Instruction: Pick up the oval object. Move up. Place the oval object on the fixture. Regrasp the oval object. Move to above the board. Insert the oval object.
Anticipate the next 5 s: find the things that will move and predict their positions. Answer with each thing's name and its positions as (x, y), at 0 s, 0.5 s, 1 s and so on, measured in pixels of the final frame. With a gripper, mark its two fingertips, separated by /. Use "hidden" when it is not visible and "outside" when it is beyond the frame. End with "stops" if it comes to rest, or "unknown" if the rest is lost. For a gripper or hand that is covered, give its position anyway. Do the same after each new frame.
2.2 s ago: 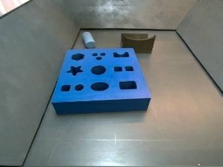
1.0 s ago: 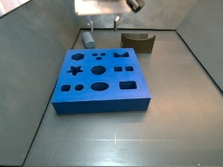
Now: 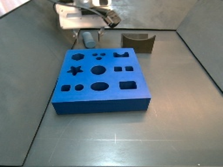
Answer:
light blue oval peg: (89, 40) (89, 40) (89, 40) (89, 40) (87, 40) (87, 39) (86, 31) (86, 23) (84, 11) (85, 2) (91, 1)
gripper: (99, 42)/(81, 44) (96, 45)/(85, 46) (95, 45)/(86, 46) (94, 45)/(86, 46) (93, 45)/(84, 46) (93, 44)/(85, 45) (92, 37)/(84, 37) (92, 29)/(83, 30) (91, 16)/(81, 17) (89, 1)/(79, 2) (98, 4)/(88, 4)

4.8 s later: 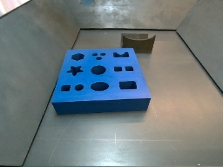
light blue oval peg: (86, 0) (98, 2) (111, 2) (123, 1) (129, 0) (136, 1) (136, 17) (136, 28) (137, 38) stops
gripper: (94, 3)/(84, 4) (105, 6)/(95, 6) (118, 8)/(107, 9) (128, 4)/(118, 5) (136, 2)/(126, 2) (144, 3)/(134, 3) (143, 21)/(133, 21) (143, 29)/(133, 29) (147, 31)/(130, 31) (152, 19)/(131, 19) (155, 3)/(132, 2)

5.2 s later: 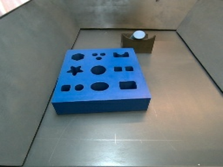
light blue oval peg: (137, 38) (137, 38) (137, 38) (137, 38) (137, 38) (137, 38) (137, 38) (137, 38) (137, 38) (137, 38) (138, 33)
gripper: (157, 1)/outside (160, 2)/outside (159, 2)/outside (158, 1)/outside outside outside outside (150, 14)/(127, 12) (147, 28)/(127, 28) (147, 37)/(127, 37) (143, 37)/(131, 38)

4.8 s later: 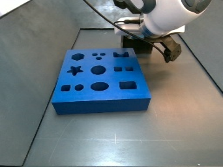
light blue oval peg: (137, 38) (140, 26) (144, 10) hidden hidden hidden hidden hidden hidden (125, 10) (112, 28)
gripper: (147, 37)/(127, 38) (143, 30)/(134, 30) (149, 10)/(139, 10) outside outside outside outside outside outside outside (120, 27)/(101, 25)

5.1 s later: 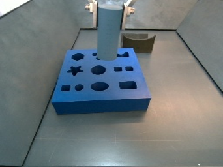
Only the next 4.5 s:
light blue oval peg: (109, 32) (107, 49) (104, 65) (100, 68) (100, 68) (101, 73) (102, 77) (103, 80) (104, 80) (103, 83)
gripper: (120, 29)/(101, 27) (117, 47)/(99, 45) (114, 61)/(98, 60) (109, 65)/(93, 64) (110, 64)/(94, 63) (109, 66)/(93, 65) (108, 74)/(93, 73) (113, 77)/(98, 77) (112, 78)/(97, 79) (111, 80)/(96, 80)

